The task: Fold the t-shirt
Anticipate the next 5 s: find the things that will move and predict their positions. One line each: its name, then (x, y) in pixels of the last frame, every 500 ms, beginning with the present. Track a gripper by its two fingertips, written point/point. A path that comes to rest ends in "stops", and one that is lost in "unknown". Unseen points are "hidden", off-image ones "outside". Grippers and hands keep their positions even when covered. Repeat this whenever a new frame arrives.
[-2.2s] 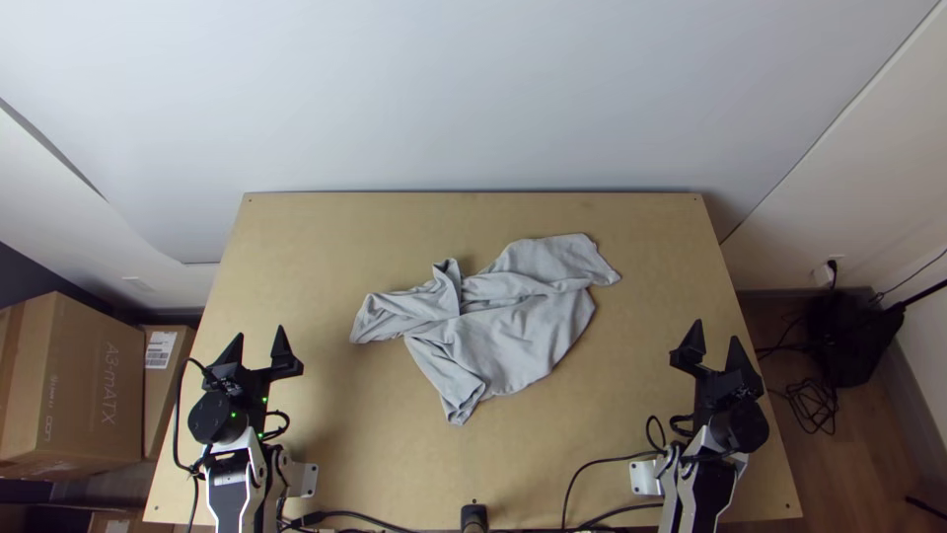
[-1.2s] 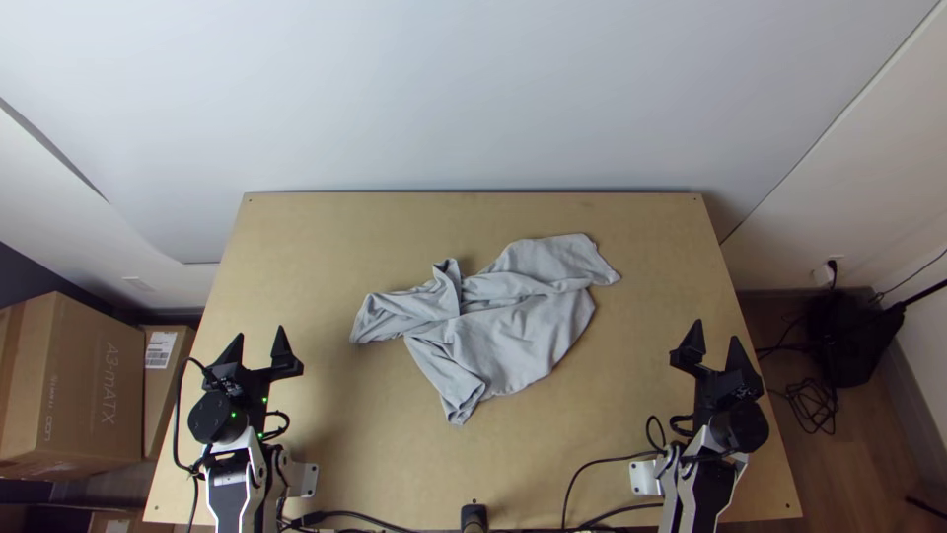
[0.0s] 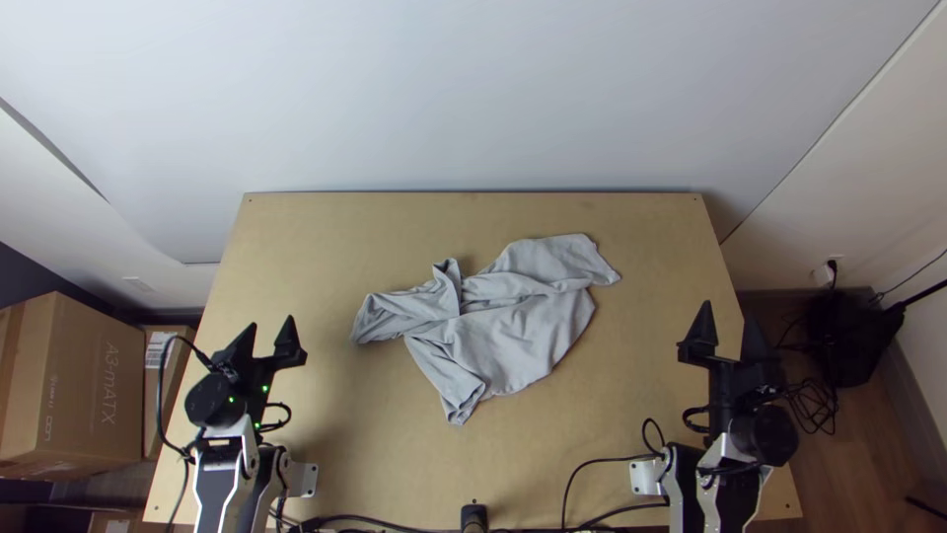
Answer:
robot's left gripper: (257, 323)/(298, 317) (232, 283)/(276, 272) (280, 278)/(319, 272) (339, 303)/(375, 308) (342, 309)/(376, 317) (351, 309)/(384, 319) (358, 257)/(396, 270) (444, 258)/(479, 289) (527, 301)/(555, 334) (553, 304)/(582, 336) (524, 265)/(559, 296)
robot's right gripper: (705, 299)/(750, 311) (730, 223)/(785, 233) (694, 180)/(750, 186) (684, 200)/(733, 217) (638, 216)/(682, 236) (591, 214)/(637, 227) (600, 201)/(647, 214) (658, 202)/(702, 223) (671, 262)/(711, 282) (667, 270)/(703, 292) (584, 304)/(619, 324)

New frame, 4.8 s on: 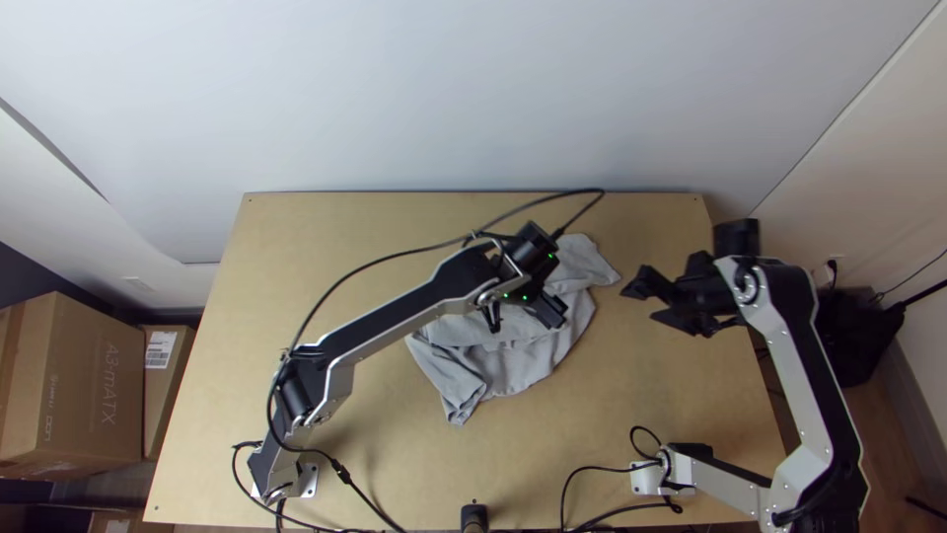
light grey t-shirt: (506, 323) (505, 322) (505, 321) (505, 321) (505, 321) (505, 321) (505, 321) (505, 323) (505, 323) (502, 306) (476, 173)
robot's left gripper: (535, 283)/(568, 315) (510, 267)/(545, 296) (486, 254)/(521, 283) (481, 251)/(516, 280) (479, 249)/(514, 277) (476, 239)/(510, 267) (512, 254)/(542, 281) (530, 280)/(552, 311) (522, 263)/(546, 291) (432, 171)/(468, 186) (335, 76)/(342, 76)
robot's right gripper: (620, 290)/(653, 315) (547, 319)/(584, 339) (542, 306)/(574, 332) (544, 306)/(576, 332) (542, 309)/(573, 335) (539, 313)/(570, 337) (534, 325)/(569, 339) (521, 349)/(557, 354) (526, 346)/(561, 351) (576, 264)/(609, 280) (622, 118)/(660, 129)

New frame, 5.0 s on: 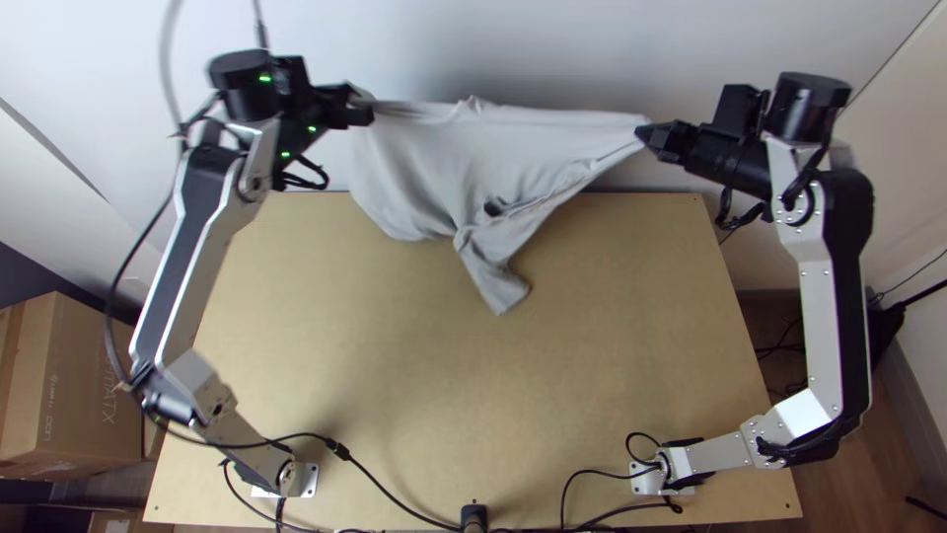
light grey t-shirt: (476, 173) (466, 232) (468, 290) (469, 302) (469, 305) (469, 305) (469, 305) (469, 304) (472, 270) (483, 194) (484, 186)
robot's left gripper: (335, 76)/(342, 76) (308, 202)/(308, 202) (377, 349)/(408, 373) (361, 347)/(392, 369) (377, 308)/(411, 325) (409, 306)/(442, 326) (424, 314)/(455, 335) (406, 289)/(441, 306) (319, 238)/(364, 241) (234, 120)/(291, 113) (68, 84)/(68, 84)
robot's right gripper: (622, 118)/(660, 129) (628, 184)/(668, 178) (602, 283)/(639, 285) (613, 309)/(649, 318) (611, 326)/(646, 334) (611, 330)/(647, 337) (612, 330)/(648, 338) (614, 325)/(649, 332) (628, 253)/(666, 260) (666, 95)/(714, 103) (814, 45)/(875, 50)

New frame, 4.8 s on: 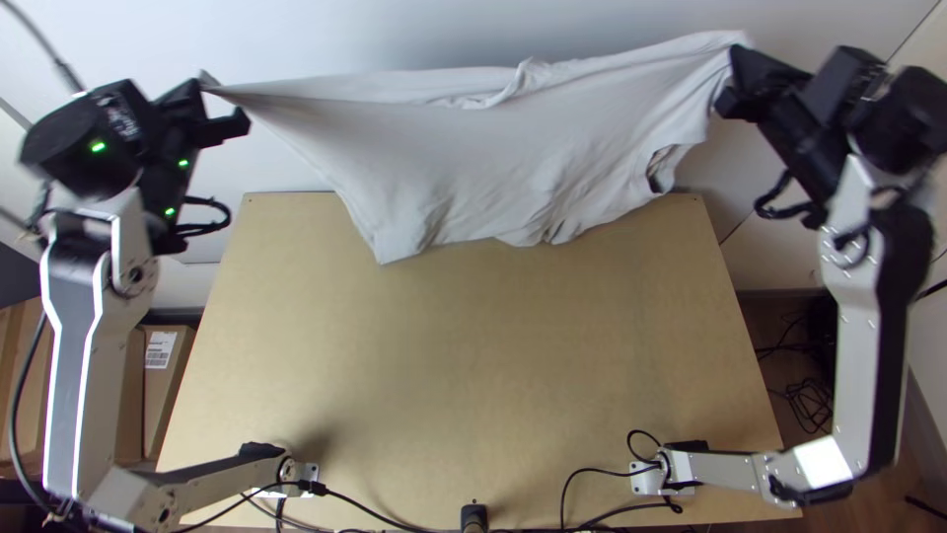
light grey t-shirt: (488, 145) (479, 248) (469, 350) (467, 406) (471, 371) (473, 326) (473, 310) stops
robot's left gripper: (190, 74)/(190, 74) outside (89, 258)/(99, 256) (271, 285)/(307, 278) (309, 242)/(345, 234) (342, 188)/(342, 188) (322, 165)/(356, 156) (286, 164)/(325, 152) (261, 203)/(307, 193) (252, 236)/(299, 228) (252, 264)/(301, 262)
robot's right gripper: (711, 33)/(768, 41) outside (760, 236)/(795, 235) (599, 275)/(629, 282) (571, 230)/(601, 241) (566, 180)/(595, 192) (588, 163)/(620, 176) (659, 198)/(697, 218) (624, 345)/(662, 360) (603, 380)/(641, 391) (591, 385)/(630, 395)

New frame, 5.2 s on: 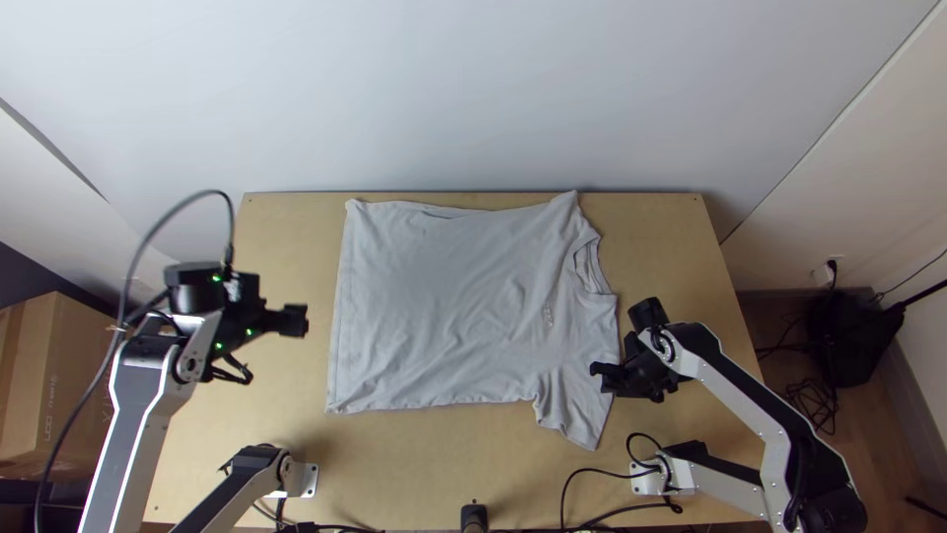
light grey t-shirt: (473, 311) (473, 311) (473, 311) (475, 311) (471, 290) (465, 255) (459, 221) (471, 290) (483, 358) (488, 393) (482, 375)
robot's left gripper: (265, 301)/(312, 309) (288, 371)/(321, 398) (306, 396)/(328, 432) (336, 386)/(355, 420) (313, 388)/(335, 417) (289, 304)/(326, 326) (246, 195)/(246, 195) (94, 117)/(94, 117) outside (286, 297)/(286, 297) (312, 274)/(345, 280)
robot's right gripper: (588, 387)/(627, 395) (586, 382)/(624, 390) (587, 379)/(625, 387) (589, 376)/(626, 385) (599, 366)/(637, 379) (611, 306)/(649, 315) (659, 172)/(702, 183) (813, 74)/(861, 86) outside (628, 266)/(665, 269) (588, 249)/(620, 257)

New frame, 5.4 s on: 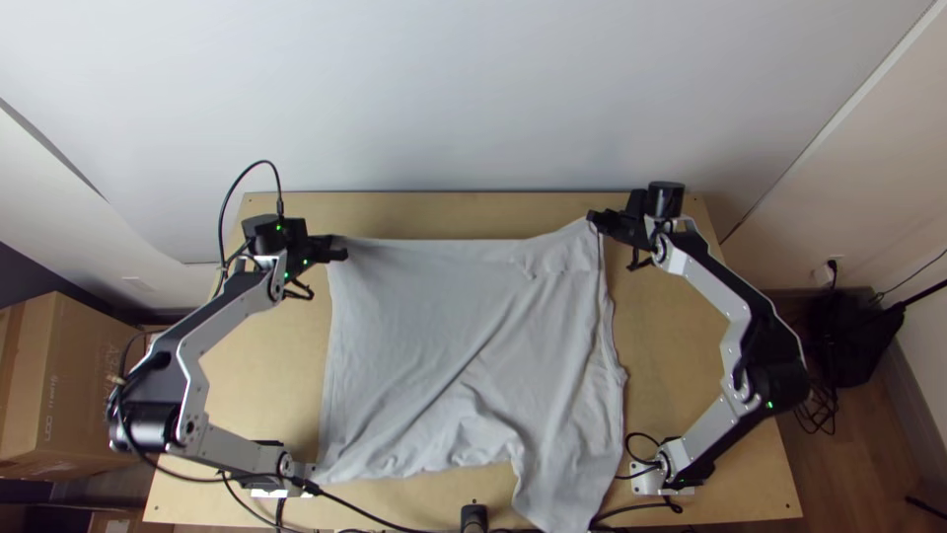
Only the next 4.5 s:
light grey t-shirt: (478, 361) (475, 314) (475, 315) (476, 323) (476, 330) stops
robot's left gripper: (333, 235)/(333, 235) (344, 197)/(344, 197) (329, 213)/(361, 209) (341, 239)/(341, 239) (326, 273)/(358, 272) (307, 277)/(343, 279) (297, 295)/(335, 301) (297, 300)/(335, 305) (307, 368)/(335, 399) (310, 396)/(327, 434)
robot's right gripper: (579, 210)/(609, 221) (569, 175)/(597, 188) (573, 190)/(602, 205) (581, 228)/(612, 242) (581, 276)/(613, 289) (606, 305)/(642, 321) (593, 409)/(632, 423) (576, 423)/(616, 432) (561, 421)/(601, 425) (559, 401)/(599, 407)

